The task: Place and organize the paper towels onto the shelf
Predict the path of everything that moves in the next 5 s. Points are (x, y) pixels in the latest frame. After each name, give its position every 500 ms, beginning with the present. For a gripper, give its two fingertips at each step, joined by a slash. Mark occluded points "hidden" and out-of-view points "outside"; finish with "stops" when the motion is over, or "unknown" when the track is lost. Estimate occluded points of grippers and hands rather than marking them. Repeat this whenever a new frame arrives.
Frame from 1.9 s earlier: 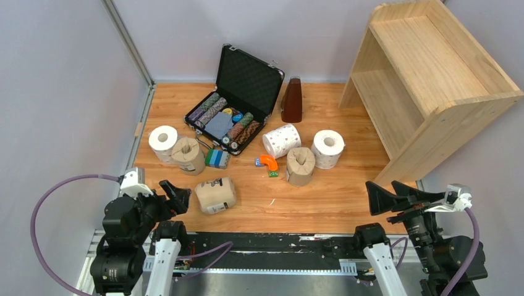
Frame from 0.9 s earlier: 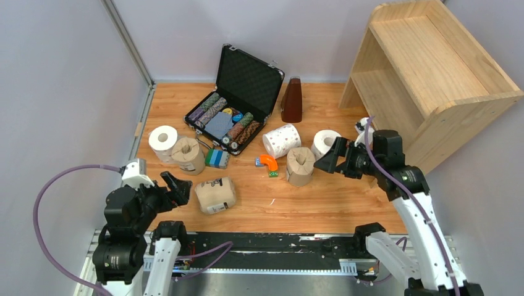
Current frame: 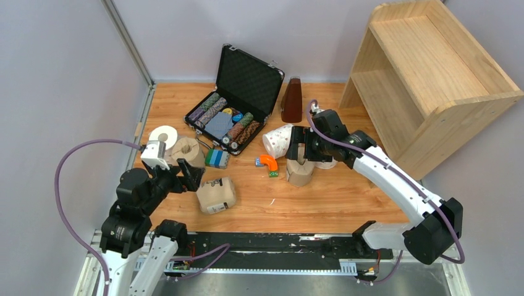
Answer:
brown paper-wrapped roll: (300, 166) (300, 166) (300, 166) (300, 166) (300, 166) (297, 162) (288, 153) (271, 136) (263, 133) (262, 132) (260, 130)
robot's left gripper: (181, 167)/(204, 168) (182, 168)/(204, 169) (183, 164)/(205, 162) (184, 163)/(206, 160) (190, 167)/(210, 163) (194, 171)/(212, 167) (212, 157)/(227, 155) (224, 136)/(231, 138) (235, 129)/(237, 131) (244, 132)/(245, 133) (248, 129)/(249, 129)
robot's right gripper: (286, 156)/(310, 158) (281, 161)/(306, 160) (286, 152)/(312, 149) (288, 153)/(308, 151) (286, 162)/(302, 160) (290, 164)/(297, 164) (283, 148)/(289, 148) (278, 137)/(280, 136) (274, 136)/(275, 135) (271, 136)/(271, 135) (272, 136)/(275, 132)

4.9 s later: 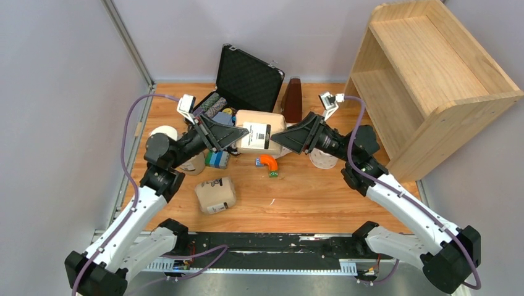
brown paper-wrapped roll: (260, 132) (261, 126) (285, 169) (293, 174) (300, 179) (302, 178) (294, 167) stops
orange curved toy with blue and green ends: (268, 164) (268, 164) hidden hidden hidden (279, 160) (273, 155) hidden (273, 155) stops
robot's left gripper: (247, 129)/(247, 130) (254, 123)/(258, 124) (290, 170)/(294, 174) (302, 182)/(304, 188) (309, 190)/(311, 197) (303, 180)/(305, 186) (291, 170)/(295, 186) (283, 153)/(293, 177) (194, 136)/(220, 142) (152, 160)/(180, 156) (152, 160)/(181, 155)
robot's right gripper: (271, 135)/(272, 132) (297, 140)/(311, 139) (319, 148)/(340, 151) (327, 151)/(350, 154) (332, 150)/(355, 154) (333, 151)/(357, 155) (327, 153)/(351, 155) (317, 150)/(342, 149) (294, 168)/(314, 160) (280, 178)/(294, 167) (285, 174)/(293, 165)

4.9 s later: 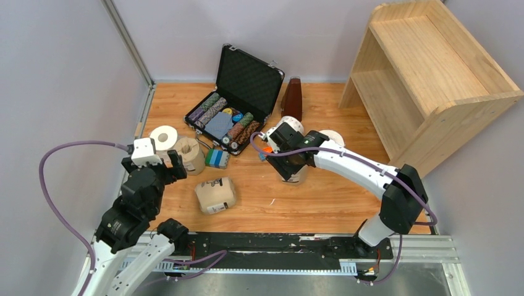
brown paper-wrapped roll: (292, 165) (291, 163) (291, 163) (290, 157) (292, 132) hidden hidden hidden hidden (374, 69) (374, 69)
white dotted paper roll: (285, 133) (284, 132) (284, 132) (282, 132) (274, 130) stops
robot's left gripper: (152, 160)/(180, 155) (154, 159)/(182, 154) (154, 158)/(182, 154) (153, 158)/(181, 154) (155, 158)/(183, 154) (157, 157)/(185, 153) (163, 156)/(191, 154) (165, 156)/(192, 155) (165, 156)/(193, 155) (166, 156)/(193, 155) (177, 179)/(202, 172)
robot's right gripper: (284, 176)/(294, 166) (281, 171)/(290, 162) (278, 172)/(289, 160) (282, 170)/(286, 165) (289, 130)/(295, 125) (342, 79)/(350, 77) (355, 75)/(363, 74) (355, 69)/(370, 67) (355, 59)/(377, 54) (326, 66)/(355, 57) (290, 114)/(316, 105)

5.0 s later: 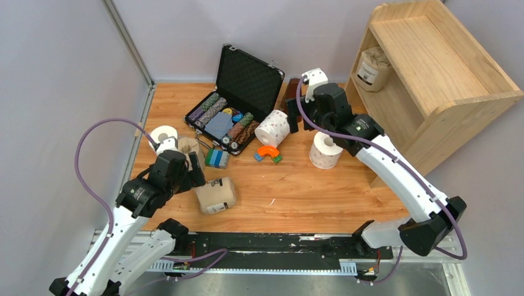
brown paper-wrapped roll: (216, 195) (216, 195) (239, 180) (241, 181) (242, 179) (242, 178) (245, 179) (249, 182) stops
robot's left gripper: (178, 183)/(203, 175) (197, 204)/(217, 192) (226, 184)/(240, 172) (227, 188)/(238, 176) (230, 185)/(239, 175) (232, 175)/(234, 173) (241, 165)/(245, 165) (254, 178)/(265, 184) (248, 164)/(271, 176) (193, 156)/(219, 157) (159, 167)/(186, 162)
robot's right gripper: (289, 119)/(315, 110) (284, 135)/(308, 128) (287, 137)/(311, 131) (288, 140)/(312, 134) (287, 142)/(310, 136) (286, 140)/(310, 134) (288, 141)/(312, 135) (298, 151)/(323, 146) (297, 151)/(320, 141) (272, 170)/(287, 155) (253, 187)/(265, 173)

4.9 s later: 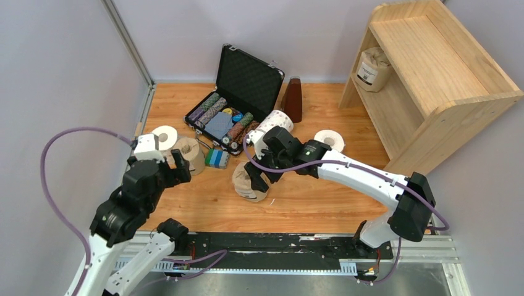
brown paper-wrapped roll: (251, 182) (251, 182) (251, 182) (251, 183) (251, 182) (252, 183) (255, 183) (255, 181) (270, 155) (327, 111) (367, 92)
robot's left gripper: (161, 166)/(188, 161) (153, 169)/(179, 162) (150, 170)/(177, 163) (150, 169)/(177, 162) (150, 169)/(177, 162) (142, 173)/(168, 164) (134, 178)/(159, 166) stops
robot's right gripper: (253, 187)/(265, 172) (261, 192)/(270, 182) (254, 181)/(265, 169) (254, 189)/(265, 178) (253, 185)/(266, 173) (240, 187)/(248, 170) (241, 194)/(246, 179) (246, 192)/(248, 185) (251, 167)/(255, 160) (319, 104)/(327, 101) (364, 88)/(372, 88)

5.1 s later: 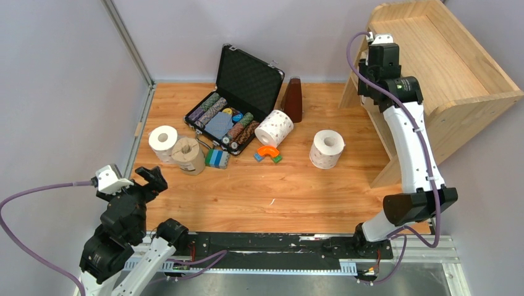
brown paper-wrapped roll: (375, 90) (376, 93) (374, 95) (376, 95) (377, 94) hidden hidden hidden hidden (390, 88) (390, 88)
robot's left gripper: (132, 180)/(156, 166) (132, 180)/(156, 167) (132, 180)/(156, 167) (132, 180)/(156, 167) (132, 180)/(156, 167) (133, 180)/(157, 167) (133, 180)/(158, 167) (133, 180)/(158, 167) (133, 180)/(158, 167) (137, 176)/(162, 164) (174, 162)/(199, 155)
robot's right gripper: (366, 86)/(374, 86) (367, 84)/(376, 84) (366, 82)/(379, 82) (372, 80)/(382, 80) (374, 79)/(385, 79) (367, 78)/(387, 76) (355, 80)/(377, 77) (344, 101)/(362, 98) (353, 98)/(371, 97) (335, 98)/(354, 96) (308, 119)/(325, 116)

